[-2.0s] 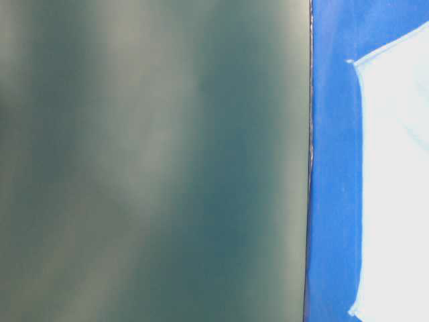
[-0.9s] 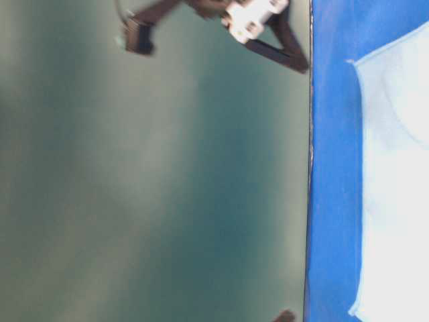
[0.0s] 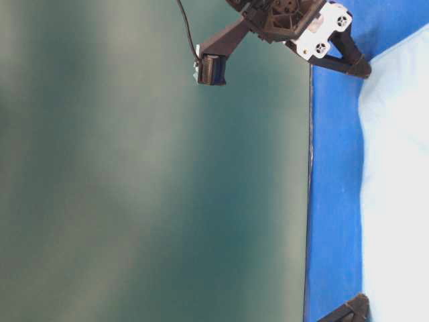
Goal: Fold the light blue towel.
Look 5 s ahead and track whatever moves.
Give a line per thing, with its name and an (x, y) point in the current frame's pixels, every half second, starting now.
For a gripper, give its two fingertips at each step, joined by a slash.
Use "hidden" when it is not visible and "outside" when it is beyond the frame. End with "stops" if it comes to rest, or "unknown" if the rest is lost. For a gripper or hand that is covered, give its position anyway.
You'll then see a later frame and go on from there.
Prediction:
light blue towel: (397, 180) (398, 181) (380, 181) (396, 173) (413, 164) (426, 148) (426, 148) (426, 148) (426, 148) (426, 148) (414, 152)
left gripper: (363, 295)/(367, 300) (365, 302)/(369, 307) (317, 303)/(322, 307) outside outside outside outside outside outside outside outside
right gripper: (369, 70)/(367, 76) (367, 69)/(365, 75) (332, 66)/(330, 72) (372, 41)/(371, 46) (413, 15)/(413, 20) outside outside outside (382, 34)/(395, 28) (422, 28)/(428, 26) (403, 21)/(404, 26)

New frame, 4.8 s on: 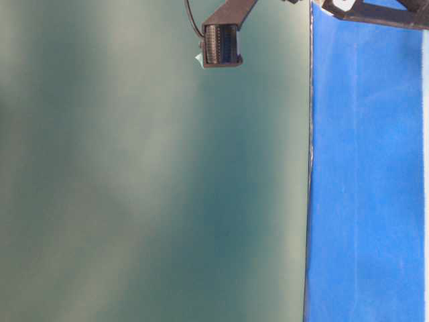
light blue towel: (426, 148) (397, 158) (362, 162) (329, 167) (312, 162) (309, 115) (325, 84) hidden (366, 69) (389, 100) (391, 110)
left gripper: outside outside outside outside (228, 223)/(237, 229) (228, 86)/(237, 93) (257, 44)/(266, 51) outside (424, 35)/(428, 42) (417, 101)/(423, 108) (374, 124)/(399, 136)
right gripper: (427, 24)/(428, 27) (372, 17)/(371, 23) (305, 11)/(303, 17) (250, 19)/(246, 25) (231, 60)/(227, 67) (210, 103)/(206, 110) (214, 91)/(210, 97) outside (281, 95)/(278, 101) (295, 125)/(291, 130) (279, 125)/(276, 131)

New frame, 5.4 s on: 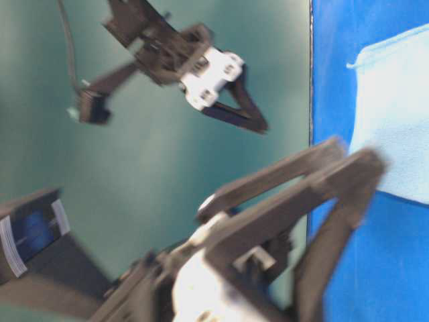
light blue towel: (393, 119) (393, 119) (393, 119) (393, 119) (393, 119) (393, 119) (393, 119) (384, 121) (375, 124) (364, 122) (360, 112)
left gripper: (340, 142)/(379, 158) (268, 214)/(286, 239) (209, 272)/(211, 304) (216, 259)/(218, 282) (253, 201)/(260, 206) (327, 175)/(329, 179) (359, 166)/(363, 170) (337, 170)/(341, 173) (315, 173)/(319, 176) (292, 173)/(296, 177) (291, 172)/(297, 177)
right gripper: (265, 125)/(263, 131) outside outside outside (284, 27)/(279, 33) (346, 57)/(342, 63) (367, 68)/(364, 75) (345, 70)/(342, 77) (324, 73)/(321, 79) (300, 66)/(297, 72) (292, 40)/(288, 46)

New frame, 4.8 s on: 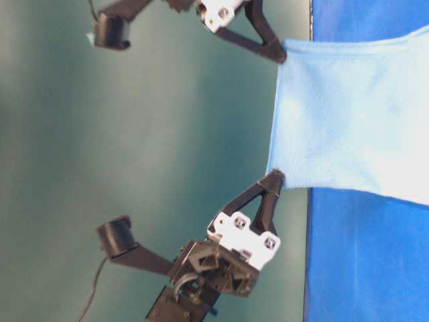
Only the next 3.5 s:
light blue towel: (355, 117) (365, 106) (405, 107) (408, 110) stops
left gripper: (277, 171)/(282, 175) (309, 173)/(318, 178) (397, 195)/(406, 202) (420, 211)/(424, 220) (428, 221)/(428, 254) (274, 225)/(284, 254) outside outside
right gripper: (285, 56)/(282, 62) (301, 18)/(296, 25) (392, 15)/(387, 23) (422, 13)/(421, 20) outside outside outside outside

